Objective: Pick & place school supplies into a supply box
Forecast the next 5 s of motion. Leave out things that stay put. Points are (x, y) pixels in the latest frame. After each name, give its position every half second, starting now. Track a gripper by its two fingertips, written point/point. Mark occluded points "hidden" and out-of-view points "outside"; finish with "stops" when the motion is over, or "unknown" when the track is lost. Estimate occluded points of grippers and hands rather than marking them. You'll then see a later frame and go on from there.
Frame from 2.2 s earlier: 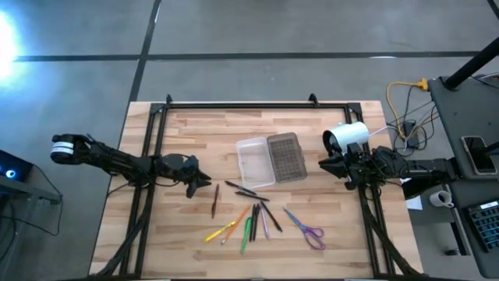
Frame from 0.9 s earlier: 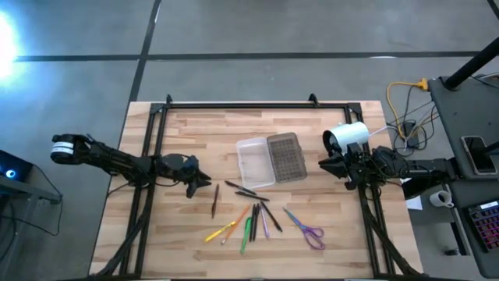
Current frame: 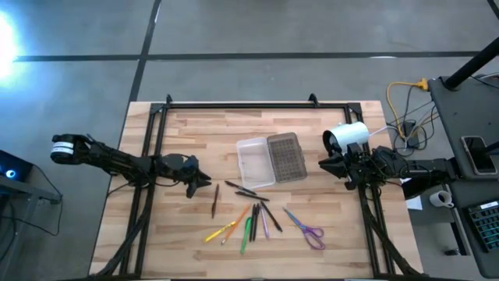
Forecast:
robot's left gripper: (211, 180)/(212, 184) (211, 180)/(212, 184) (211, 180)/(212, 184) (211, 180)/(212, 184) (212, 178)/(212, 182) (213, 176)/(213, 180) (213, 179)/(214, 181) (213, 179)/(214, 181) (218, 176)/(219, 177) (229, 166)/(229, 168) (229, 169)/(229, 170)
robot's right gripper: (319, 166)/(318, 164) (319, 166)/(318, 164) (319, 166)/(318, 164) (322, 163)/(320, 162) (317, 149)/(316, 149) (310, 198)/(311, 197) (319, 245)/(323, 242) (316, 242)/(322, 235) (313, 237)/(319, 230) (310, 233)/(315, 226) (309, 236)/(314, 228)

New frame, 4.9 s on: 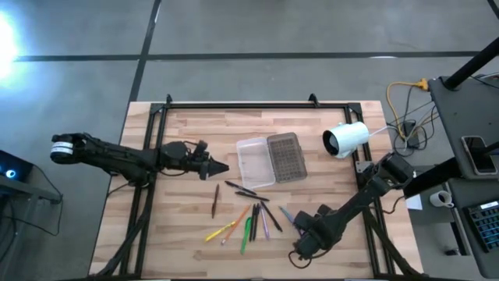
purple-handled scissors: (301, 229) (300, 229) (299, 229) (300, 216) (289, 182) (258, 156) (256, 164) (259, 167) (261, 169) stops
robot's left gripper: (229, 168)/(229, 169) (228, 170)/(228, 171) (228, 170)/(228, 172) (225, 175)/(226, 177) (225, 177)/(225, 179) (220, 165)/(220, 168) (212, 162)/(212, 166) (211, 163)/(211, 167) (211, 159)/(212, 163) stops
robot's right gripper: (309, 235)/(314, 228) (311, 239)/(315, 233) (310, 232)/(311, 231) (306, 223)/(307, 222) (283, 188)/(284, 187) (259, 169)/(260, 168) (261, 174)/(262, 174) (263, 173)/(264, 172) (267, 176)/(269, 174) (269, 177)/(272, 174) (271, 178)/(276, 172)

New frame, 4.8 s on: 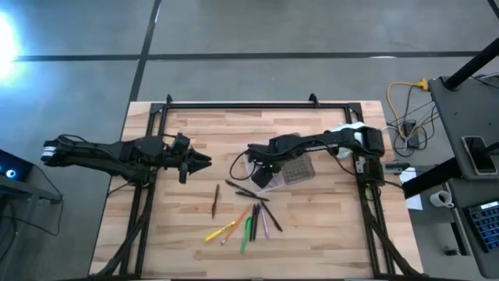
dark brown pen: (215, 201) (215, 201) (215, 201) (215, 201) (212, 200) (214, 194) (231, 172) (260, 161) (267, 160) stops
robot's left gripper: (211, 159)/(212, 163) (213, 160)/(214, 164) (203, 179)/(206, 182) (207, 194)/(215, 197) (212, 197)/(219, 201) (212, 197)/(213, 198) (233, 173)/(233, 173) (265, 156)/(265, 156) (267, 159)/(267, 159) (264, 154)/(265, 153) (265, 156)/(269, 154)
robot's right gripper: (265, 176)/(269, 170) (284, 192)/(288, 185) (306, 205)/(311, 198) (314, 206)/(319, 199) (310, 204)/(315, 197) (309, 203)/(314, 196) (310, 186)/(318, 182) (310, 181)/(318, 178) stops

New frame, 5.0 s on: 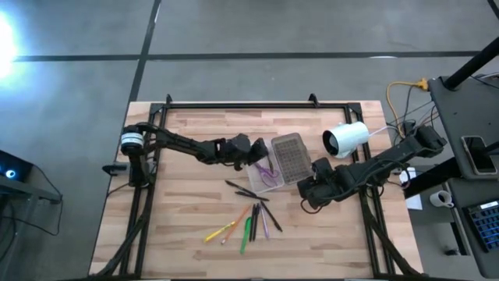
robot's left gripper: (265, 156)/(269, 154) (256, 168)/(260, 170) (266, 173)/(267, 176) (274, 176)/(274, 179) (275, 173)/(275, 176) (274, 157)/(274, 160) (271, 168)/(271, 171) (271, 158)/(272, 161) (258, 167)/(258, 170) (227, 182)/(228, 186) (216, 214)/(217, 221)

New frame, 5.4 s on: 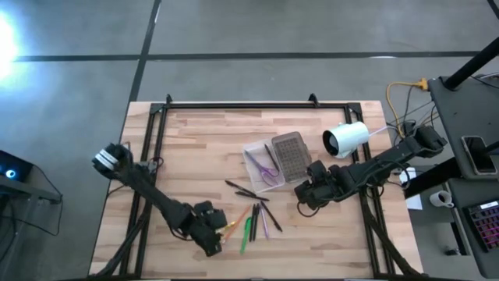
yellow pen: (221, 231) (221, 231) hidden hidden hidden hidden hidden hidden (253, 175) stops
robot's left gripper: (221, 228)/(223, 236) (222, 229)/(224, 237) (220, 226)/(221, 229) (222, 210)/(222, 210) (228, 175)/(227, 176) (251, 164)/(250, 164) (257, 170)/(256, 171) (258, 169)/(253, 171) (240, 181)/(237, 186) (238, 183)/(236, 188) (236, 183)/(233, 188)
robot's right gripper: (304, 184)/(311, 180) (305, 187)/(312, 183) (305, 187)/(311, 183) (305, 188)/(312, 183) (305, 187)/(312, 184) (305, 187)/(312, 184) (306, 188)/(313, 185) (306, 188)/(313, 185) (306, 188)/(313, 185) (305, 188)/(312, 186) (286, 209)/(293, 205)

